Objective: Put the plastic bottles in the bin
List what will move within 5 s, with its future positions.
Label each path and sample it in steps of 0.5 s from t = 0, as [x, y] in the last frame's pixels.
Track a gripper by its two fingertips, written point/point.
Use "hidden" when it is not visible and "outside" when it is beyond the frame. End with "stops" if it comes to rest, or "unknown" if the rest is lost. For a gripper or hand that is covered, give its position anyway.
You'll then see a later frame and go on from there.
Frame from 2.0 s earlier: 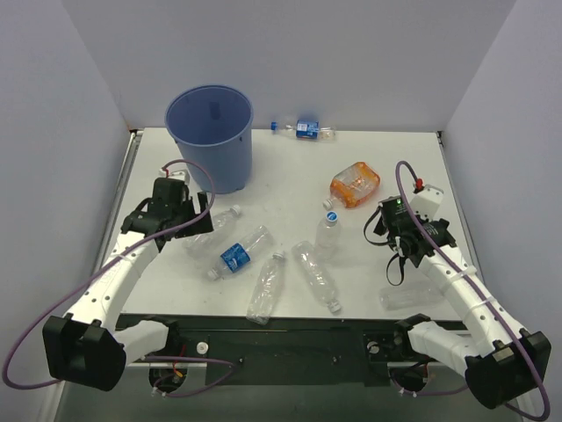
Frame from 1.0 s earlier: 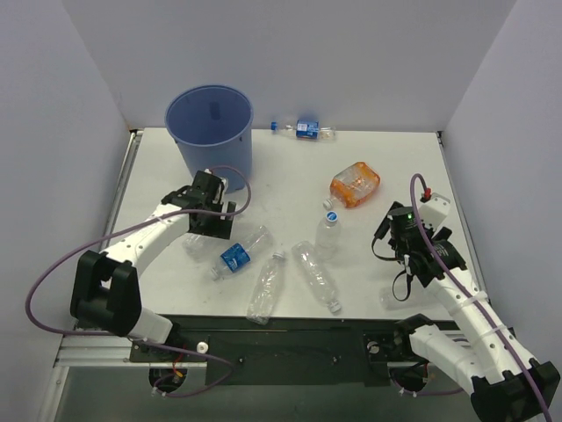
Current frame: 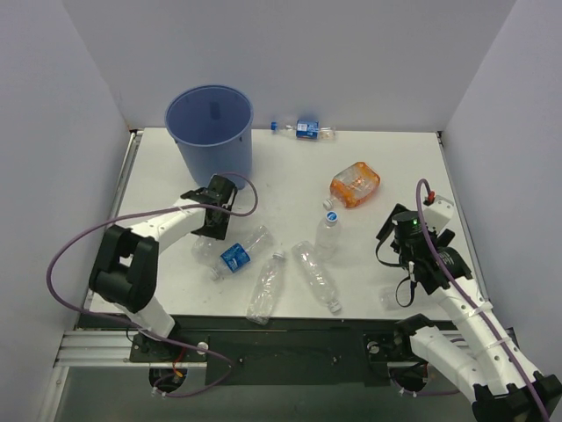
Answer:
clear bottle with white cap: [213, 234] [216, 148] [209, 82] hidden hidden hidden hidden hidden hidden hidden hidden
clear bottle with blue label: [241, 252] [241, 252] [241, 252] [241, 252] [241, 252] [241, 252] [240, 251] [247, 189] [202, 92] [218, 135] [217, 135]
left gripper: [207, 216]/[227, 220] [203, 133]/[224, 136] [195, 74]/[220, 76] [210, 103]/[249, 105] [226, 182]/[259, 192] [243, 218]/[270, 229] [246, 232]/[260, 241] [247, 169]/[266, 178] [186, 81]/[206, 83] [176, 89]/[227, 87] [220, 196]/[269, 204]
right gripper: [378, 238]/[415, 251] [381, 239]/[420, 254] [386, 243]/[427, 262] [390, 247]/[430, 266] [385, 244]/[426, 262] [381, 243]/[422, 259] [380, 243]/[421, 258] [380, 243]/[421, 258] [381, 244]/[422, 260] [385, 245]/[426, 264] [378, 242]/[418, 257]

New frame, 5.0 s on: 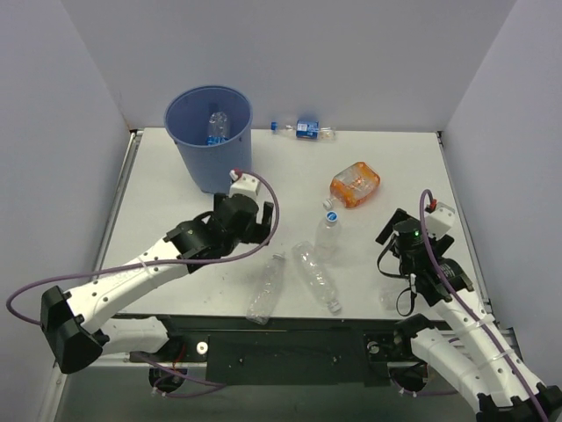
clear bottle with white cap: [267, 288] [267, 288] [263, 275] [234, 150] [213, 110] hidden [208, 138] stops
left gripper: [220, 195]/[269, 203] [255, 240]/[287, 246] [265, 244]/[286, 250] [221, 111]/[249, 114] [183, 60]/[236, 61] [222, 116]/[269, 124] [276, 187]/[312, 204] [304, 192]/[338, 222] [320, 209]/[338, 220] [278, 140]/[299, 150] [197, 76]/[219, 79]

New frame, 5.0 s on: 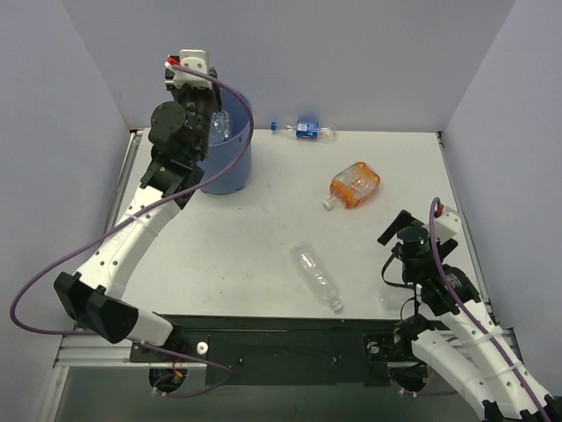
clear bottle with white cap: [317, 276] [317, 276] [317, 276] [317, 276] [315, 280] [285, 206] [215, 101] [191, 114] hidden [179, 120] [179, 120]
left gripper: [193, 73]/[215, 76] [186, 92]/[233, 93] [215, 141]/[263, 140] [269, 208]/[303, 209] [286, 244]/[310, 240] [264, 179]/[284, 174] [192, 78]/[218, 81] [176, 86]/[205, 88] [160, 102]/[215, 100] [245, 180]/[284, 184] [273, 197]/[308, 206]
right gripper: [380, 243]/[421, 260] [380, 243]/[421, 260] [379, 243]/[419, 259] [377, 243]/[416, 258] [378, 243]/[418, 259] [379, 243]/[420, 261] [381, 245]/[421, 262] [382, 245]/[422, 263] [380, 244]/[421, 261] [387, 244]/[422, 264] [403, 270]/[425, 294]

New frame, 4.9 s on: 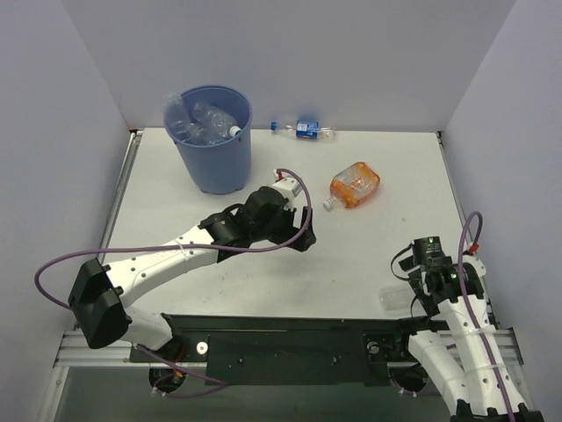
clear bottle with white cap: [413, 295] [408, 291] [379, 272] [309, 259] [295, 257] [295, 257] [294, 236] [231, 115] [209, 104] [203, 114] [204, 120]
left gripper: [274, 198]/[308, 207] [263, 189]/[299, 196] [228, 176]/[265, 177] [201, 174]/[238, 174] [227, 190]/[260, 187] [268, 222]/[296, 217] [279, 209]/[302, 206] [212, 74]/[234, 72] [188, 73]/[214, 74] [180, 79]/[223, 79] [165, 74]/[214, 70]
right gripper: [402, 266]/[426, 290] [400, 279]/[415, 304] [368, 261]/[386, 284] [296, 257]/[323, 260] [322, 237]/[353, 244] [356, 238]/[391, 249] [363, 240]/[399, 251] [364, 239]/[399, 252] [367, 240]/[403, 254] [367, 241]/[404, 256] [362, 244]/[399, 257]

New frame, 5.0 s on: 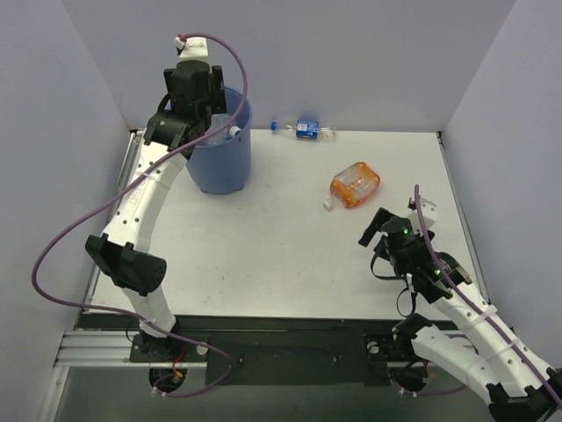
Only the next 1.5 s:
left gripper: [169, 70]/[218, 67] [126, 116]/[173, 100] [130, 162]/[163, 144] [161, 202]/[190, 191]
right gripper: [362, 244]/[399, 257] [363, 244]/[399, 258] [365, 239]/[403, 251] [371, 236]/[408, 249]

